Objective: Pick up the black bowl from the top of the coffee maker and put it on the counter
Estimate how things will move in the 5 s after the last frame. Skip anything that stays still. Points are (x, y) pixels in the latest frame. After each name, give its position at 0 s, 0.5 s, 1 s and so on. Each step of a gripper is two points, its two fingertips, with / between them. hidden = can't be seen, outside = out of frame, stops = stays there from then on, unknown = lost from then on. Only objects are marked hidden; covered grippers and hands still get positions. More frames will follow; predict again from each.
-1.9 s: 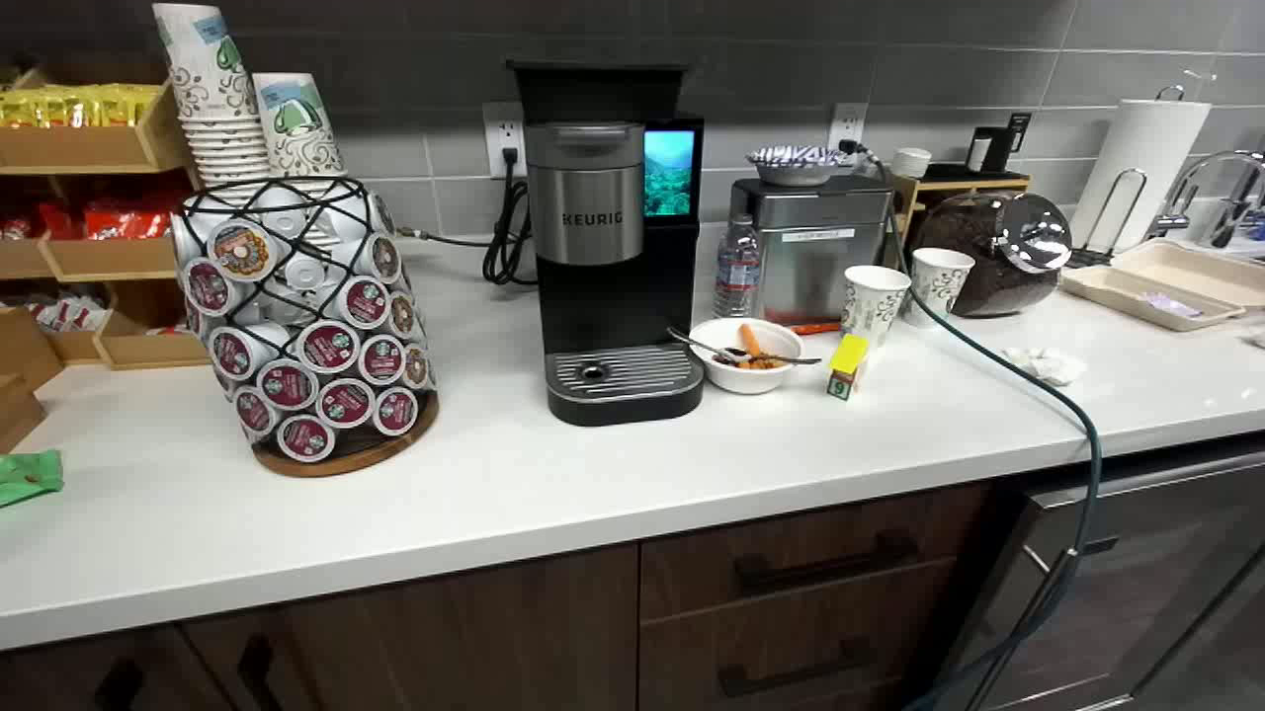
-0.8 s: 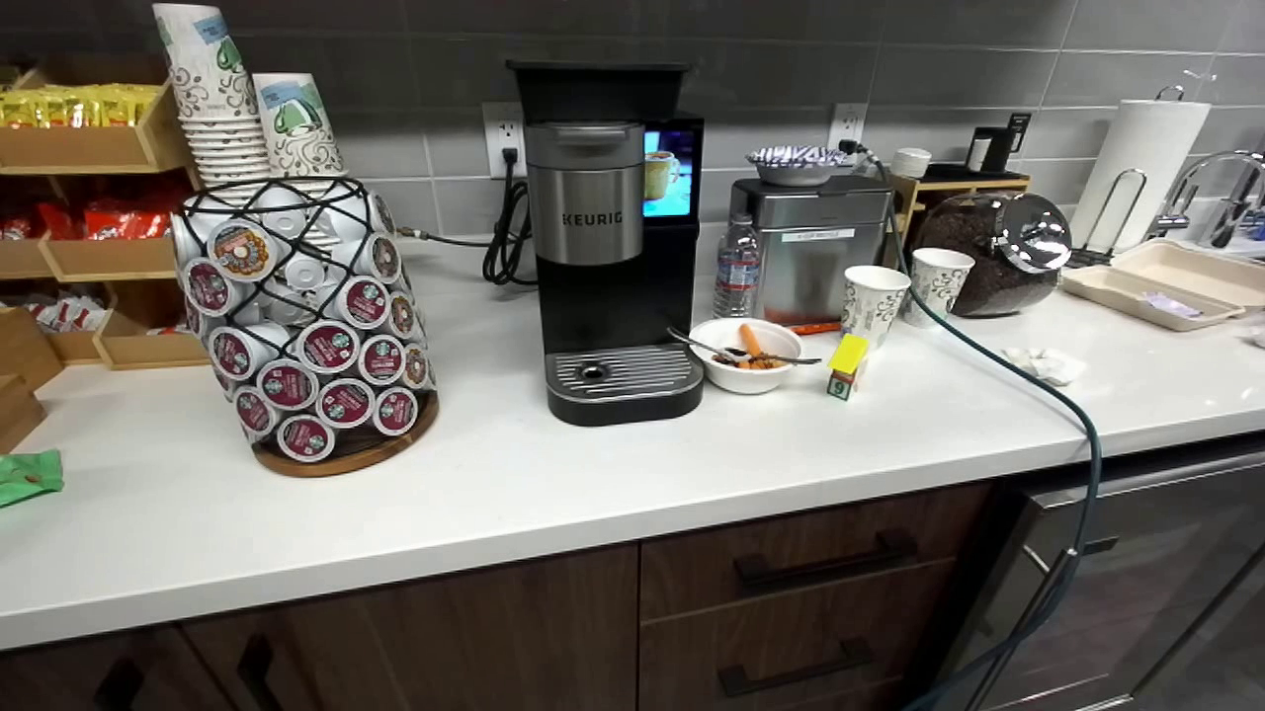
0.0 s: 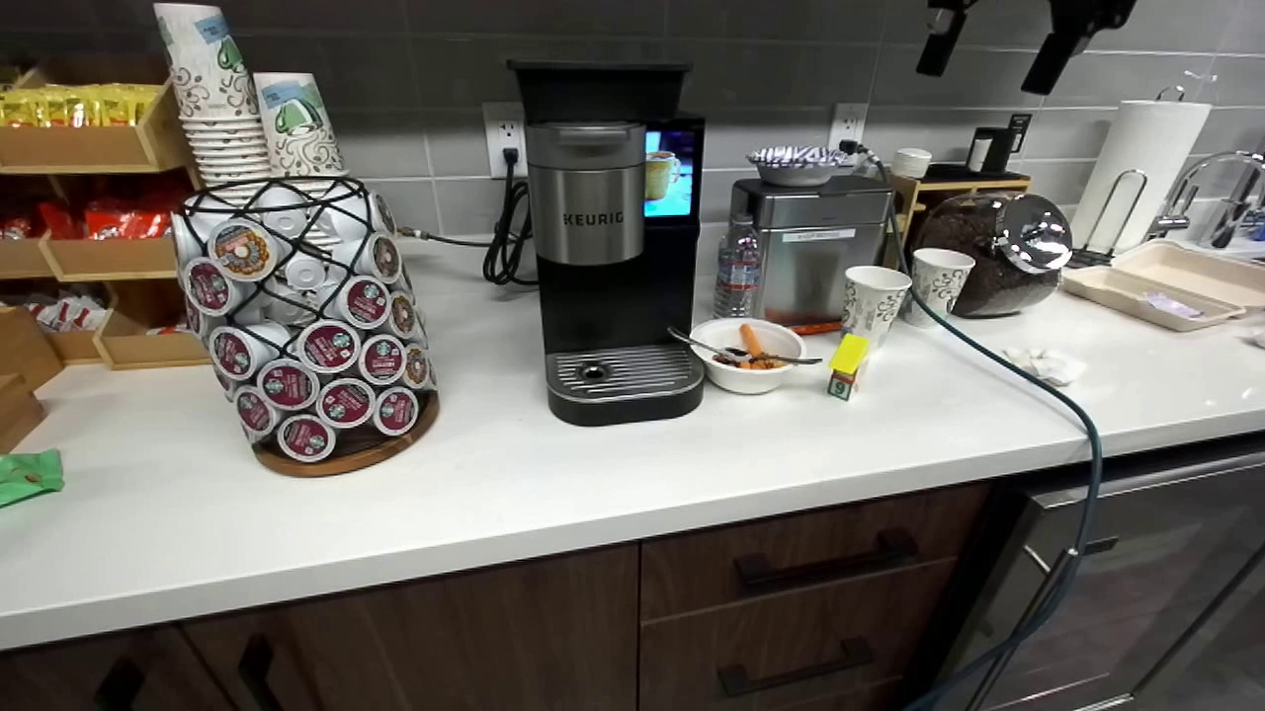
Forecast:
black rectangular bowl: (597, 91) (597, 91) (597, 91) (597, 91) (597, 91) (592, 88) (631, 76) (686, 72) (792, 198) (895, 333) (929, 384)
gripper: (1030, 91)/(934, 76) (974, 94)/(875, 64) (779, 82)/(701, 17) (726, 79)/(653, 20) (707, 77)/(646, 47) (674, 83)/(659, 77) (698, 62)/(690, 59) (779, 104)/(770, 100) (888, 215)/(878, 211) (1004, 366)/(994, 363) (1028, 401)/(1017, 399)

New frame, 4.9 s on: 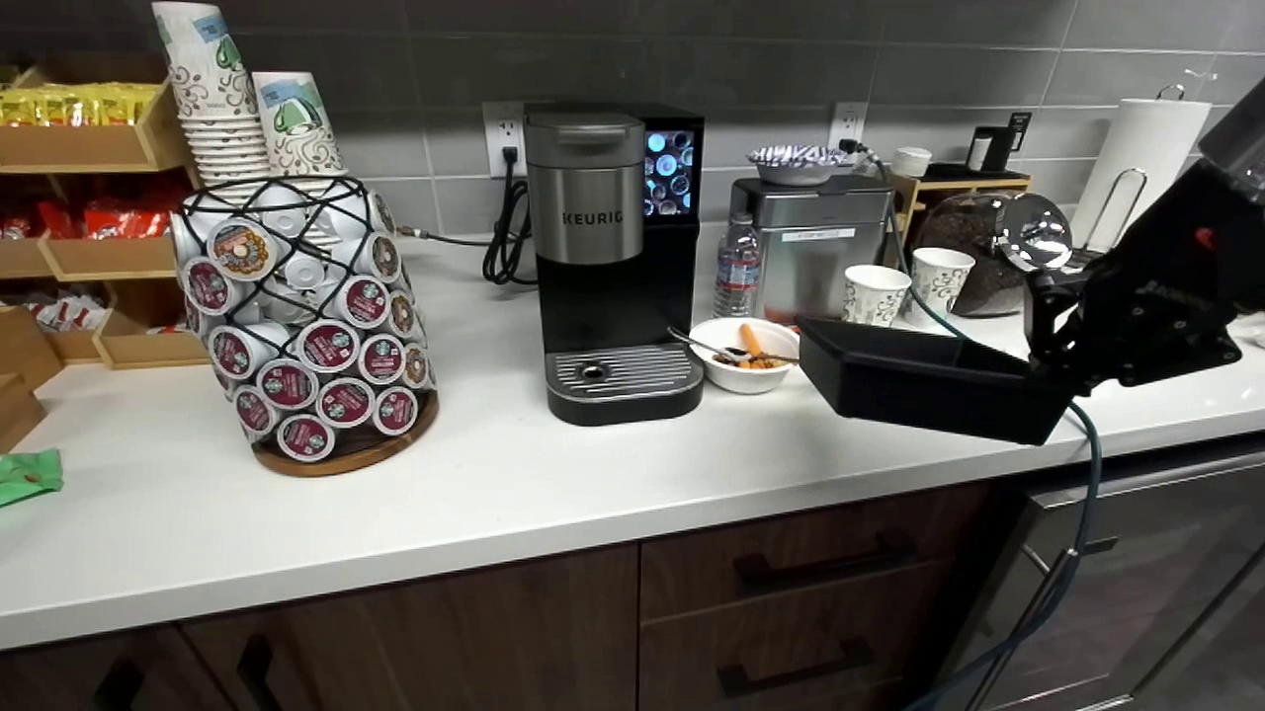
black rectangular bowl: (935, 381) (890, 399) (853, 413) (833, 417) (811, 427) (801, 423) (799, 419) (792, 421) stops
gripper: (1031, 395)/(1020, 392) (980, 421)/(971, 421) (947, 416)/(938, 416) (916, 414)/(908, 414) (892, 423)/(884, 423) (879, 424)/(872, 424) (875, 422)/(868, 422) (868, 425)/(861, 425) (863, 425)/(856, 425) (872, 414)/(834, 412) (891, 402)/(816, 399)

